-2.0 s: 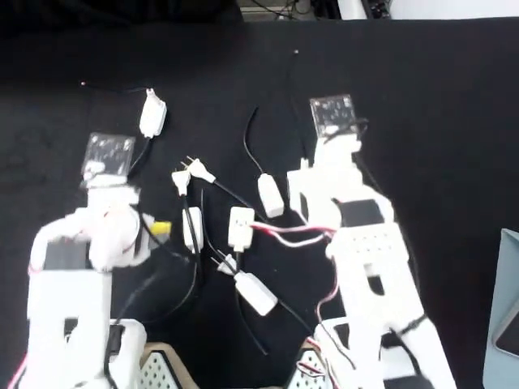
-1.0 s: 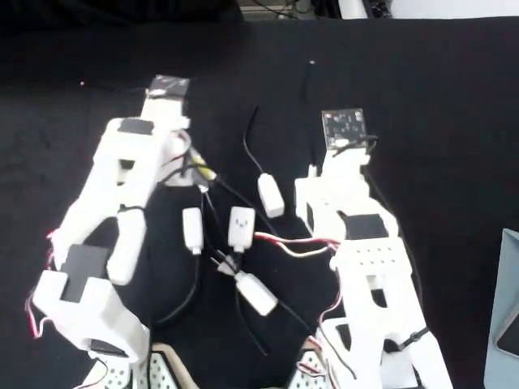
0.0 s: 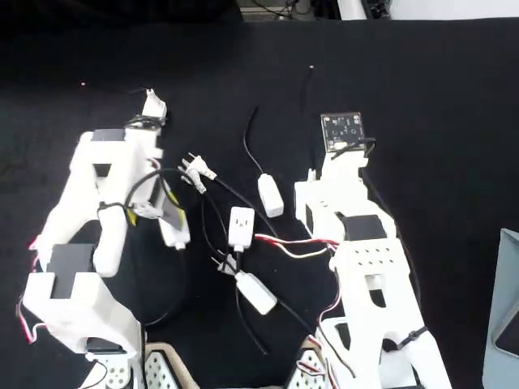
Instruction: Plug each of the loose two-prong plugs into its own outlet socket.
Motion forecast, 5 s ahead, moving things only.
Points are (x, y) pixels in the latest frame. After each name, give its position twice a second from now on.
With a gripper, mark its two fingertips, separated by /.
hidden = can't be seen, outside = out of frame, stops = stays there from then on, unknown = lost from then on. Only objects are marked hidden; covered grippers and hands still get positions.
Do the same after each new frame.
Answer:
white outlet socket with black cord: (175, 227) (176, 226) (182, 226) (196, 227) (200, 229) (196, 228) (181, 230) (163, 234) (160, 234) (160, 234) hidden
white two-prong plug with black cord: (311, 176) (311, 176) (311, 176) (311, 176) (311, 176) (311, 176) (311, 177) (311, 178) (267, 190) (211, 204) (188, 213)
left gripper: (183, 228)/(135, 224) (186, 228)/(138, 224) (172, 223)/(122, 220) (189, 222)/(140, 218) (217, 228)/(174, 220) (210, 231)/(184, 222) (196, 237)/(173, 224) (183, 243)/(157, 225) (155, 235)/(129, 221) (124, 224)/(98, 217) (129, 216)/(100, 213)
right gripper: (306, 185)/(319, 183) (306, 185)/(319, 183) (306, 185)/(319, 183) (306, 185)/(319, 183) (306, 185)/(319, 183) (306, 185)/(319, 183) (306, 186)/(319, 184) (306, 187)/(319, 185) (262, 199)/(275, 195) (207, 214)/(220, 206) (184, 223)/(197, 213)

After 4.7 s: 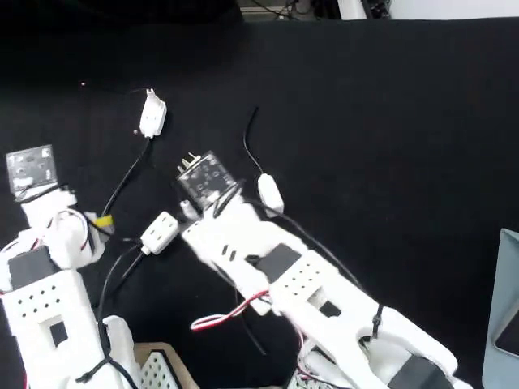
white two-prong plug with black cord: (189, 210) (188, 215) (187, 221) (182, 221) (174, 218) (167, 215) (167, 215) (169, 216) stops
left gripper: (111, 220)/(85, 215) (141, 214)/(110, 211) (170, 208)/(136, 207) (163, 206)/(129, 207) (133, 205)/(102, 210) (103, 204)/(74, 212) (98, 206)/(71, 214) (108, 210)/(78, 214) (119, 215)/(87, 215) (133, 220)/(99, 217) (160, 231)/(128, 224)
right gripper: (185, 220)/(198, 211) (184, 224)/(197, 215) (183, 229)/(195, 219) (178, 228)/(190, 219) (171, 226)/(183, 216) (164, 223)/(176, 214) (163, 223)/(175, 214) (170, 221)/(184, 211) (179, 219)/(194, 207) (193, 216)/(211, 204) (231, 211)/(249, 202)

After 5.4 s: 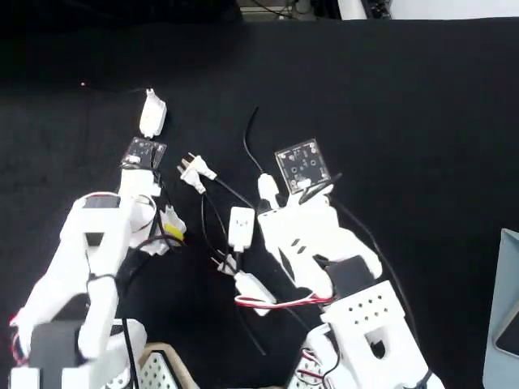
white outlet socket with black cord: (164, 234) hidden (117, 157) (118, 149) stops
white two-prong plug with black cord: (171, 216) hidden hidden (117, 127) stops
white two-prong plug with black cord: (193, 179) (193, 179) (193, 179) (193, 179) (193, 179) (193, 179) (193, 179) (190, 172) (214, 157) (257, 136) hidden
left gripper: (182, 239)/(152, 229) (155, 200)/(130, 196) (131, 156)/(106, 154) (148, 154)/(104, 150) (160, 172)/(109, 162) (147, 196)/(97, 194) (143, 205)/(96, 204) (138, 205)/(92, 206) stops
right gripper: (261, 207)/(281, 200) (261, 208)/(281, 200) (261, 209)/(281, 202) (261, 209)/(281, 202) (261, 209)/(281, 202) (243, 206)/(263, 197) (189, 187)/(208, 175) (184, 178)/(198, 169) (208, 164)/(220, 160) (250, 147)/(263, 147) (289, 182)/(301, 187)

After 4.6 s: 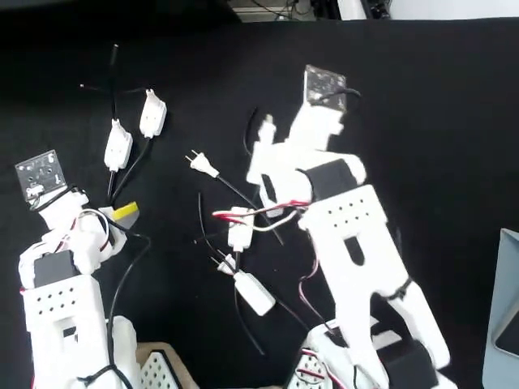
white two-prong plug with black cord: (266, 132) hidden (323, 235) (323, 235) (323, 238) (324, 236) (325, 232) (326, 228) (317, 221) hidden hidden
right gripper: (258, 143)/(272, 145) (297, 192)/(308, 197) (312, 219)/(325, 228) (315, 228)/(332, 232) (323, 242)/(328, 227) (325, 243)/(326, 225) (325, 239)/(325, 223) (326, 235)/(325, 222) (317, 228)/(317, 215) (307, 226)/(309, 213) (298, 226)/(301, 214)

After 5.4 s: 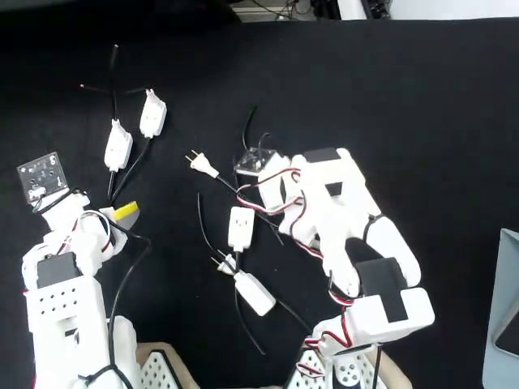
white two-prong plug with black cord: hidden hidden hidden hidden hidden (209, 229) (208, 233) (261, 199) (320, 187) (334, 190) (339, 191)
left gripper: (136, 205)/(92, 207) (136, 205)/(92, 207) (136, 205)/(92, 207) (155, 201)/(106, 204) (178, 196)/(123, 199) (201, 191)/(141, 194) (222, 225)/(161, 207) (201, 207)/(139, 199) (216, 222)/(162, 212) (247, 224)/(203, 211) (266, 209)/(219, 199)
right gripper: (290, 227)/(295, 215) (290, 232)/(295, 220) (292, 228)/(298, 217) (267, 230)/(276, 218) (235, 234)/(247, 221) (204, 238)/(218, 224) (207, 245)/(221, 229) (252, 203)/(270, 194) (309, 188)/(328, 185) (323, 190)/(342, 188) (327, 190)/(347, 188)

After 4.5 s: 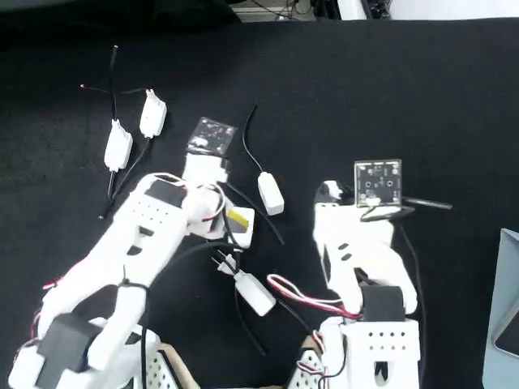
white two-prong plug with black cord: (334, 190) (339, 191) (344, 191) stops
white outlet socket with black cord: (270, 193) (270, 193) (270, 193) (262, 198) (256, 207) hidden hidden hidden hidden (166, 231) hidden
white outlet socket with black cord: (241, 229) (241, 229) (241, 229) (236, 229) (231, 230) (229, 231) stops
left gripper: (247, 224)/(203, 211) (266, 209)/(219, 199) (284, 194)/(236, 187) (277, 199)/(250, 194) (270, 207)/(245, 200) (260, 204)/(236, 196) (249, 198)/(226, 190) (238, 192)/(216, 183) (185, 233)/(164, 221) (167, 230)/(146, 221) (175, 240)/(152, 229)
right gripper: (323, 190)/(342, 188) (327, 190)/(347, 188) (332, 190)/(352, 189) stops

